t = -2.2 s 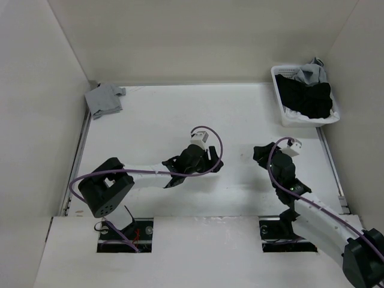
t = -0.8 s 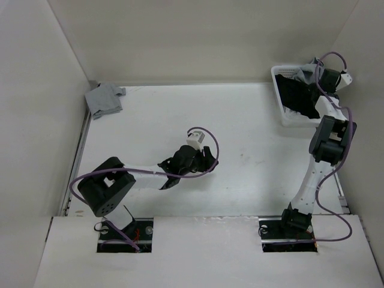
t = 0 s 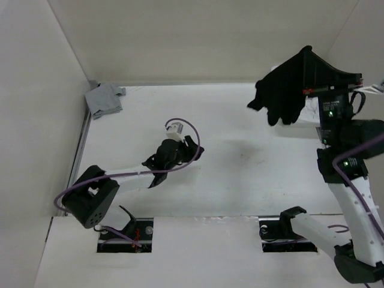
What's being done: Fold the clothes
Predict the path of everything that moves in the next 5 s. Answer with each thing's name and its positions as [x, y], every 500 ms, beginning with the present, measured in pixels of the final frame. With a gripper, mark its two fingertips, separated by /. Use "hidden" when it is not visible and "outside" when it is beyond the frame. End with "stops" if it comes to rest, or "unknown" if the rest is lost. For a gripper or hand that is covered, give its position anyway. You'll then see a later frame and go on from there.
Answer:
black tank top: [283, 89] [230, 137] [214, 117] [208, 162] [206, 175] [204, 172] [196, 154] [187, 135] [173, 122] [188, 144] [194, 155]
robot's left gripper: [195, 149]/[203, 148] [170, 138]/[178, 135] [167, 137]/[174, 134] [162, 141]/[170, 137] [181, 166]/[191, 164] [195, 159]/[204, 157] [197, 145]/[199, 144] [165, 95]/[167, 94] [124, 46]/[126, 45] [211, 88]/[216, 87] [170, 145]/[177, 142]
robot's right gripper: [308, 48]/[308, 48] [220, 100]/[220, 100] [215, 90]/[215, 90] [209, 155]/[213, 156] [232, 161]/[234, 162] [226, 188]/[233, 191] [227, 173]/[227, 173] [236, 146]/[236, 146] [220, 143]/[220, 143] [216, 165]/[216, 165] [233, 175]/[233, 175]

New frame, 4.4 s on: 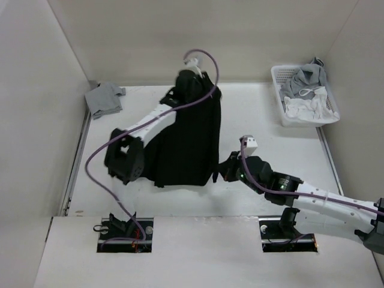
black tank top: [186, 141] [193, 152] [197, 158] [191, 143] [188, 136] [188, 136] [188, 136] [191, 136] [195, 137] stops
robot's left gripper: [211, 88]/[216, 87] [169, 145]/[177, 142] [163, 147]/[169, 143] [187, 102]/[194, 99] [142, 156]/[148, 151] [135, 165]/[140, 160] [140, 162]/[141, 160] [146, 143]/[151, 141] [143, 167]/[151, 164] [154, 175]/[159, 173] [156, 174]/[158, 174]
robot's right gripper: [216, 165]/[216, 165] [233, 175]/[233, 175] [202, 214]/[202, 214] [207, 181]/[207, 181] [215, 170]/[219, 171] [215, 174]/[221, 175] [223, 176]/[229, 177] [233, 168]/[233, 168] [242, 173]/[242, 173] stops

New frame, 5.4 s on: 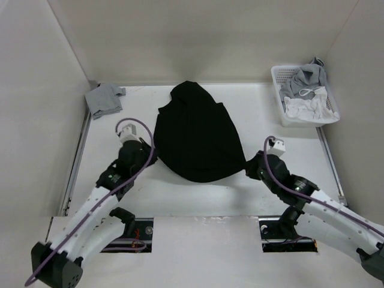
black tank top: [197, 136] [192, 129] [192, 138] [200, 85] [199, 85] [192, 147] [189, 149] [192, 135] [192, 130] stops
robot's left gripper: [156, 151]/[157, 150] [87, 99]/[88, 99] [119, 56]/[121, 55] [127, 43]/[128, 41] [116, 87]/[117, 86] [133, 162]/[134, 161] [131, 138]/[132, 137] [144, 90]/[148, 85] [141, 143]/[145, 139] [142, 153]/[145, 149] [142, 152]/[142, 150]
robot's right gripper: [244, 163]/[244, 163] [290, 105]/[290, 105] [271, 49]/[271, 49] [262, 25]/[262, 25] [267, 87]/[267, 87] [229, 198]/[229, 198] [240, 151]/[240, 151] [236, 94]/[239, 95] [231, 138]/[231, 138] [236, 156]/[241, 158] [236, 159]/[242, 162]

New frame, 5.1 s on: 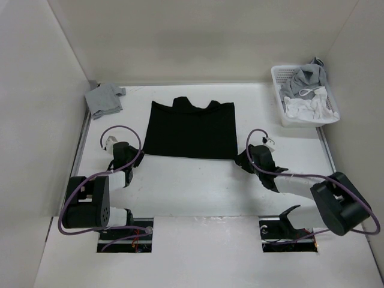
black tank top: [191, 131] [191, 131] [191, 132] [191, 143] [188, 160] [187, 164] [187, 162] [187, 162] [187, 163] [193, 163] [202, 162]
robot's left gripper: [142, 152]/[143, 150] [143, 152]/[144, 150] [144, 152]/[145, 151] [120, 118]/[121, 117] [124, 116]/[125, 115] [141, 121]/[142, 119] [134, 137]/[134, 136] [131, 159]/[132, 156] [140, 154]/[142, 150] [165, 149]/[169, 146] [188, 151]/[192, 149]
robot's right gripper: [235, 157]/[241, 161] [234, 153]/[237, 156] [236, 157]/[236, 157] [252, 141]/[252, 141] [249, 126]/[249, 126] [237, 116]/[237, 116] [239, 151]/[239, 151] [236, 173]/[237, 173] [233, 171]/[239, 174] [230, 167]/[230, 167] [251, 149]/[251, 149]

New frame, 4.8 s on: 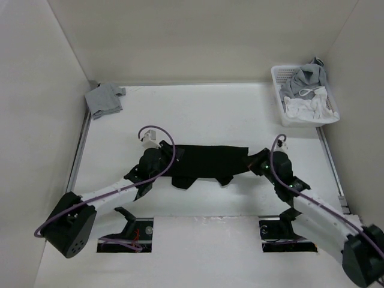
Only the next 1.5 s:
robot's left gripper: [179, 151]/[183, 149] [185, 147]/[189, 144] [156, 144]/[160, 141] [155, 152]/[161, 148]
robot's right gripper: [242, 158]/[242, 158] [228, 144]/[228, 144] [178, 156]/[180, 156] [207, 159]/[207, 159]

